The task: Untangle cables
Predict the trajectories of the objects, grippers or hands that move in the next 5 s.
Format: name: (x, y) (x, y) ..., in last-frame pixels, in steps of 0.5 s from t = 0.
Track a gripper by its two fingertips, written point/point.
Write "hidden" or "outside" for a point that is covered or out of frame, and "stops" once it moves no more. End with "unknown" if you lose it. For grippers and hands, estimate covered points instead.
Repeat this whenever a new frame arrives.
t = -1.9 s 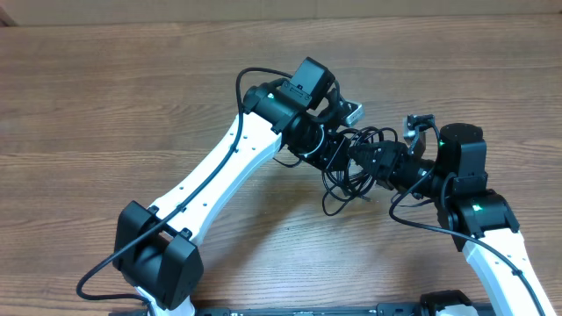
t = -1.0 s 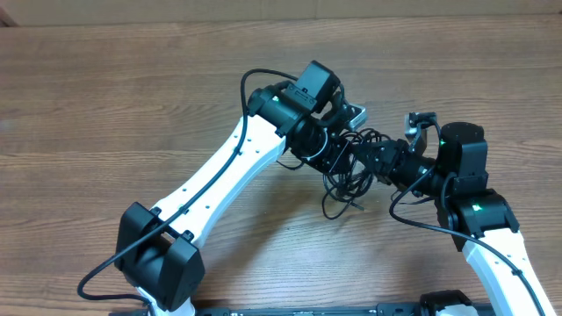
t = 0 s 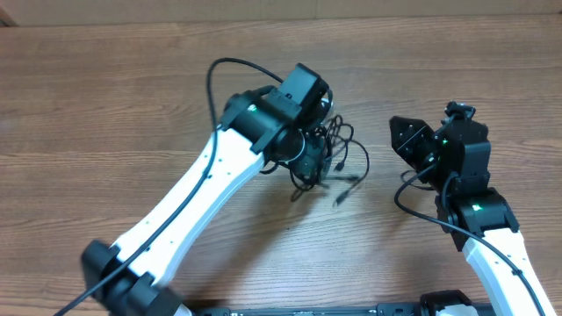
black cable with silver plugs: (323, 158) (331, 139) (333, 144) (335, 149) (332, 153) (326, 157) (322, 163) (327, 199) (328, 207) stops
black USB cable: (325, 167) (326, 149) (328, 155) (329, 160) (328, 164) (323, 168) (317, 171) (322, 197) (323, 204) stops
black USB cable: (332, 158) (336, 139) (338, 144) (340, 150) (337, 154) (331, 157) (328, 162) (332, 199) (333, 208) stops
robot's left gripper: (306, 157)/(306, 157) (313, 140)/(314, 140) (324, 144)/(325, 144) (333, 149)/(334, 149) (335, 155)/(337, 156) (324, 160)/(324, 160) (330, 147)/(334, 148) (333, 150)/(338, 152) (312, 159)/(333, 166) (297, 182)/(314, 185) (282, 198)/(301, 204)
robot's right gripper: (394, 123)/(397, 127) (352, 145)/(355, 146) (342, 150)/(347, 149) (343, 150)/(345, 150) (345, 149)/(345, 149) (397, 111)/(397, 111) (385, 140)/(388, 142) (366, 158)/(371, 160) (384, 193)/(396, 200) (379, 211)/(394, 221) (375, 217)/(397, 230)

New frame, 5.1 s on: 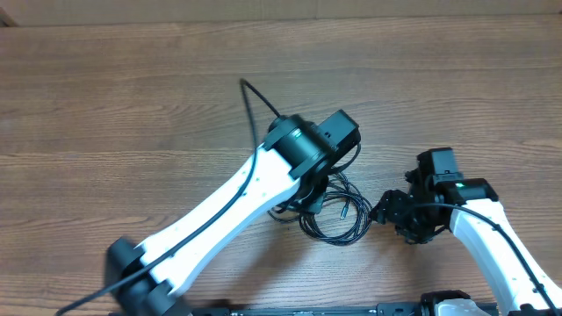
black cable with silver plugs: (328, 207) (328, 207) (328, 207) (328, 207) (314, 195) (278, 174) (250, 174) (246, 179) stops
black USB cable: (323, 204) (323, 204) (323, 204) (323, 204) (308, 190) (273, 167) (245, 167) (243, 176) stops
black USB cable: (333, 208) (333, 208) (333, 208) (333, 208) (321, 197) (292, 182) (266, 179) (259, 183) stops
robot's left gripper: (279, 199)/(300, 204) (234, 192)/(270, 192) (269, 189)/(301, 187) (300, 192)/(308, 191) (277, 162)/(277, 162) (221, 130)/(222, 130) (164, 125)/(168, 122) (175, 125)/(191, 118) (248, 159)/(268, 162) (273, 196)/(289, 200) (278, 190)/(292, 195)
robot's right gripper: (372, 217)/(396, 229) (373, 208)/(393, 218) (364, 212)/(383, 220) (364, 215)/(374, 219) (357, 206)/(357, 206) (356, 161)/(356, 161) (355, 159)/(359, 160) (357, 171)/(362, 173) (358, 175)/(363, 177) stops

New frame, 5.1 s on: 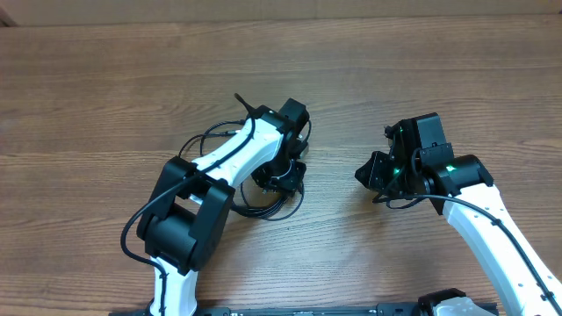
black cable with silver plugs: (248, 179) (246, 178) (284, 155) (308, 153) (314, 152) (320, 140) (284, 153) (261, 148) (227, 157) (204, 163) (244, 169)
black USB cable: (244, 176) (243, 176) (276, 160) (304, 166) (308, 171) (318, 169) (320, 181) (330, 175) (330, 175) (324, 174) (326, 173)
black USB cable: (261, 183) (259, 183) (289, 162) (314, 163) (321, 163) (338, 162) (352, 163) (361, 160) stops
robot's left gripper: (279, 191)/(292, 195) (282, 201)/(283, 201) (294, 157)/(294, 157) (307, 133)/(308, 133) (326, 133)/(326, 133) (308, 127)/(309, 127) (236, 114)/(236, 114) (164, 106)/(165, 106) (88, 112)/(88, 112) (43, 122)/(43, 122) (150, 96)/(151, 95)
robot's right gripper: (359, 176)/(365, 178) (359, 176)/(365, 178) (355, 173)/(364, 176) (334, 154)/(348, 158) (324, 146)/(336, 148) (342, 150)/(342, 150) (380, 168)/(380, 168) (401, 164)/(401, 164) stops

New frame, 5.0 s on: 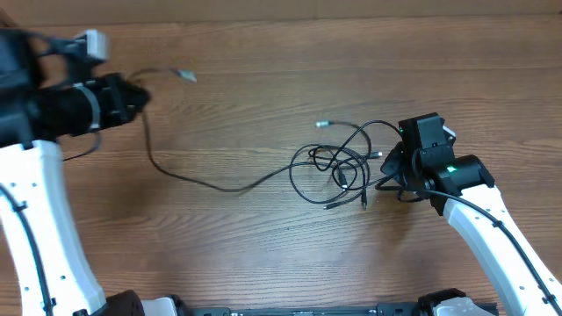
black cable with silver plugs: (244, 169) (260, 171) (263, 162) (263, 162) (263, 162) (263, 162) (263, 162) (263, 162) (263, 162) (263, 162) (259, 154)
robot's left gripper: (150, 96)/(151, 95) (234, 116)/(236, 116) (241, 142)/(251, 143) (229, 166)/(229, 166) (215, 173)/(216, 173) (221, 184)/(242, 189) (222, 197)/(238, 203) (225, 194)/(243, 203) (234, 198)/(252, 207) (234, 199)/(252, 208) (232, 211)/(232, 211)

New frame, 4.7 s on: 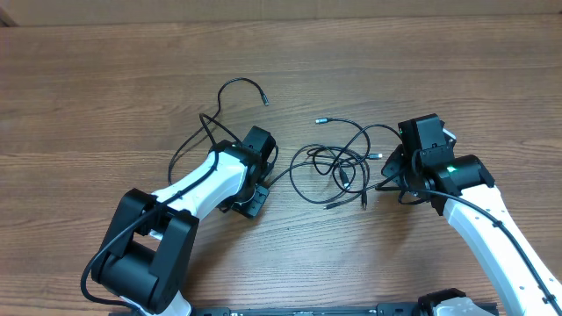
black cable with silver plugs: (263, 162) (257, 150) (197, 124) (115, 119) (101, 129) (78, 144) (57, 161) (58, 180) (70, 201) (73, 205) (73, 205)
robot's left gripper: (234, 204)/(249, 212) (226, 204)/(226, 204) (162, 130)/(162, 129) (91, 124)/(92, 124) (86, 121)/(87, 121) (62, 116)/(63, 116) (13, 130)/(13, 130) (15, 149)/(39, 122) (70, 144)/(94, 117) (149, 123)/(187, 107) (238, 122)/(276, 122)

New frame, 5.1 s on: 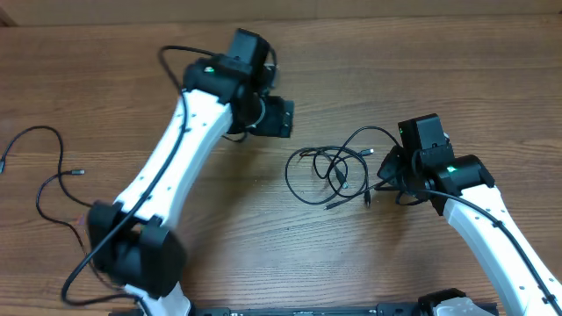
black USB cable: (323, 174) (323, 174) (323, 174) (323, 174) (314, 161) (259, 117) (246, 160) (246, 174) stops
black USB cable: (360, 164) (360, 164) (360, 164) (360, 164) (359, 165) (347, 162) (344, 166) stops
robot's left gripper: (252, 126)/(288, 127) (292, 140)/(321, 147) (300, 146)/(325, 155) (308, 152)/(325, 161) (294, 144)/(294, 144) (203, 47)/(204, 47) (115, 45)/(122, 44) (178, 89)/(197, 85) (224, 126)/(241, 124) (215, 168)/(236, 166) (246, 165)/(268, 155)

